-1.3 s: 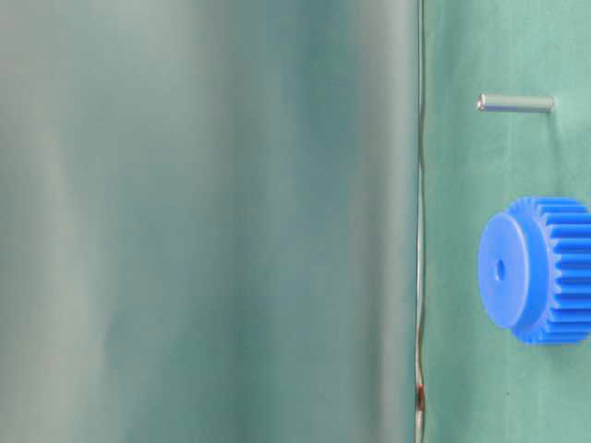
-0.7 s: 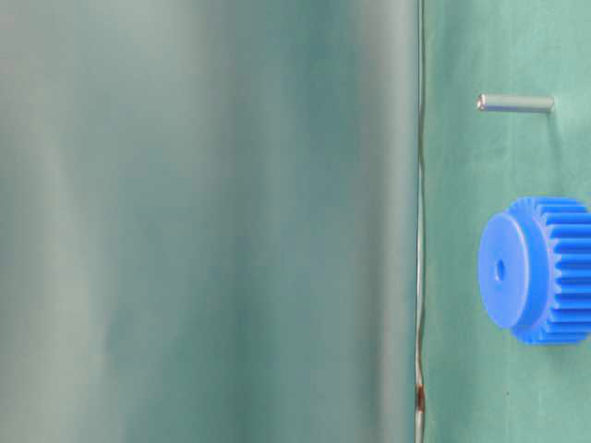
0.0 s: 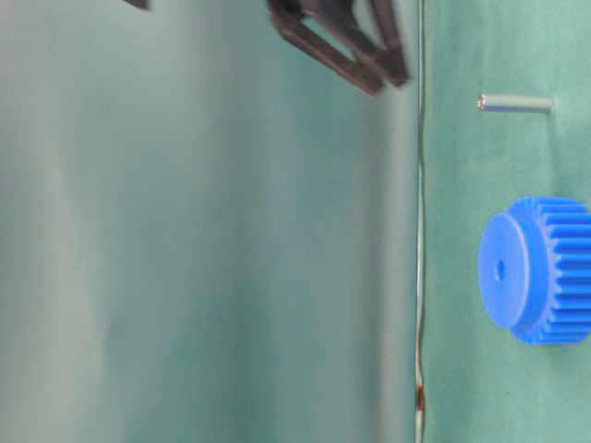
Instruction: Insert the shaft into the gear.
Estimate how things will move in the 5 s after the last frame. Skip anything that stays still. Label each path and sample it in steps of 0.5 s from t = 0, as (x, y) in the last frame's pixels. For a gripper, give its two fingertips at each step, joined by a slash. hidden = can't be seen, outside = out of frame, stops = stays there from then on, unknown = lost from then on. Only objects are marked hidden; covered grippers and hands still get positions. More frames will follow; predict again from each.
silver metal shaft: (515, 103) (515, 104) (515, 105) (502, 106) (455, 112) (426, 136) (422, 186) (424, 250) (441, 267) (465, 268) (465, 270)
black robot gripper: (402, 84)/(376, 91) (438, 94)/(420, 97) (474, 103)/(464, 104) (476, 108)/(470, 107) (429, 113)/(424, 112) (400, 137)/(396, 135) (396, 188)/(392, 186) (398, 252)/(394, 249) (415, 269)/(410, 267) (439, 270)/(434, 268) (437, 273)/(432, 270)

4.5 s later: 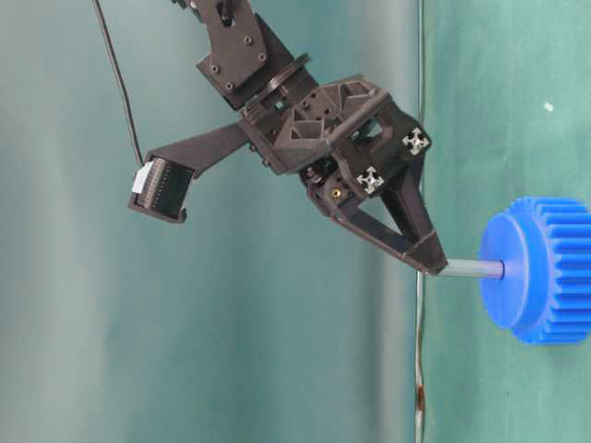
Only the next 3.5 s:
silver metal shaft: (466, 268) (464, 270) (514, 272) hidden hidden hidden hidden (523, 274)
black robot gripper: (440, 270)/(435, 268) (437, 273)/(432, 270) (488, 277)/(482, 274) (496, 279)/(480, 273) (504, 281)/(477, 272) (481, 267)/(448, 258) (337, 194)/(315, 194) (252, 150)/(236, 157)

